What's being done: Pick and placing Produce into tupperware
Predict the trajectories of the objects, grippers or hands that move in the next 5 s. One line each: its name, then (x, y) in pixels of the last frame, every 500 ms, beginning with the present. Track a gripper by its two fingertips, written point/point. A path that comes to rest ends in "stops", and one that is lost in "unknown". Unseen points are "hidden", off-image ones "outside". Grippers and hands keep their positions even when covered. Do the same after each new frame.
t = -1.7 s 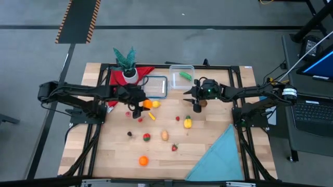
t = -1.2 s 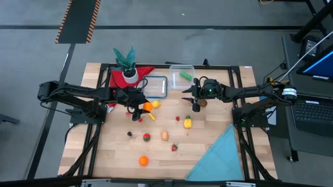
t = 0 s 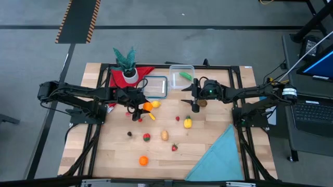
orange toy produce: (148, 107) (151, 109) (153, 110) (155, 111) stops
robot's left gripper: (150, 104)/(150, 112) (152, 103)/(152, 110) (156, 107)/(154, 114) (160, 110)/(157, 116) (159, 110)/(157, 116) (159, 111)/(156, 117) (159, 111)/(156, 117) (159, 112)/(156, 118) (159, 112)/(156, 118) (159, 113)/(156, 118) (161, 110)/(157, 117)
robot's right gripper: (181, 100)/(181, 91) (179, 105)/(178, 92) (174, 112)/(171, 98) (168, 118)/(163, 106) (161, 120)/(156, 109) (158, 120)/(152, 110) (158, 119)/(153, 110) (157, 119)/(153, 111) stops

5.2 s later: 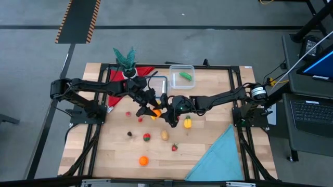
orange toy produce: (157, 113) (157, 108) (161, 99) (172, 90) (186, 88) (192, 84) (195, 79) (194, 78) (188, 72) (185, 72) (186, 75)
robot's left gripper: (160, 109)/(157, 116) (155, 103)/(151, 112) (151, 100)/(149, 110) (148, 97)/(146, 107) (147, 95)/(146, 105) (147, 95)/(146, 105) (147, 93)/(147, 103) (150, 93)/(149, 103) (152, 86)/(153, 95) (148, 83)/(150, 92) (148, 83)/(150, 91)
robot's right gripper: (156, 116)/(154, 110) (158, 110)/(156, 103) (159, 103)/(159, 96) (172, 93)/(173, 85) (185, 92)/(186, 85) (189, 87)/(192, 81) (194, 79)/(198, 75) (191, 80)/(195, 75) (184, 74)/(188, 70) (182, 73)/(186, 68) (184, 78)/(187, 74)

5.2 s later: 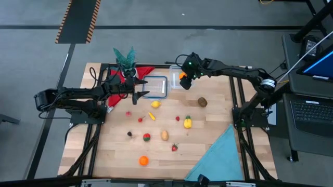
orange toy produce: (183, 76) (178, 75) (177, 74) (177, 73) (177, 72) (177, 74) stops
robot's left gripper: (148, 83)/(150, 92) (148, 84)/(149, 93) (148, 84)/(149, 93) (148, 84)/(149, 93) (148, 84)/(149, 93) (148, 84)/(149, 93) (148, 85)/(149, 94) (148, 86)/(149, 95) (147, 88)/(147, 97) (148, 93)/(147, 103) (148, 93)/(147, 103)
robot's right gripper: (181, 79)/(184, 75) (176, 78)/(179, 74) (175, 77)/(177, 73) (175, 75)/(178, 71) (175, 75)/(178, 70) (175, 75)/(178, 70) (174, 75)/(178, 69) (174, 73)/(178, 67) (183, 86)/(186, 78) (193, 98)/(195, 89) (195, 101)/(197, 93)

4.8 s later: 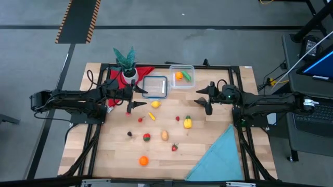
brown toy kiwi: (202, 102) (202, 102) (202, 102) hidden hidden hidden hidden hidden hidden hidden (198, 81)
robot's right gripper: (194, 101)/(196, 92) (199, 101)/(202, 94) (202, 100)/(207, 94) (199, 103)/(205, 97) (200, 103)/(206, 97) (200, 105)/(205, 99) (199, 108)/(205, 101) (199, 108)/(204, 102) (200, 107)/(204, 102) (194, 97)/(199, 92) (194, 84)/(198, 78)

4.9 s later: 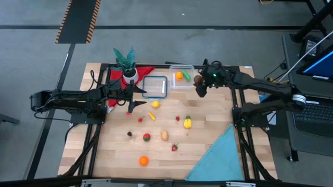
brown toy kiwi: (198, 80) (195, 83) (196, 85) (197, 87) (196, 84) (192, 79) (186, 74) (185, 74) (186, 75) (186, 77) (184, 80)
robot's right gripper: (194, 84)/(198, 79) (190, 87)/(192, 80) (192, 96)/(192, 88) (192, 89)/(194, 82) (191, 87)/(195, 81) (187, 80)/(190, 74) (180, 74)/(183, 68) (181, 78)/(185, 73) (184, 80)/(188, 74) (183, 81)/(186, 76) (182, 83)/(186, 78)

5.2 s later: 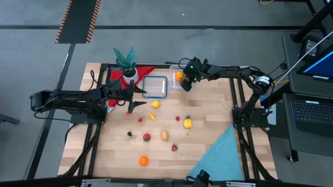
robot's left gripper: (147, 93)/(147, 102) (147, 93)/(147, 103) (147, 93)/(147, 103) (147, 93)/(147, 103) (147, 94)/(147, 103) (147, 94)/(147, 103) (147, 98)/(147, 107) (152, 100)/(152, 109) (156, 102)/(155, 111) stops
robot's right gripper: (182, 83)/(186, 77) (181, 81)/(185, 76) (181, 79)/(184, 73) (182, 84)/(184, 77) (182, 94)/(184, 87) (182, 101)/(183, 93) (182, 101)/(183, 94) stops

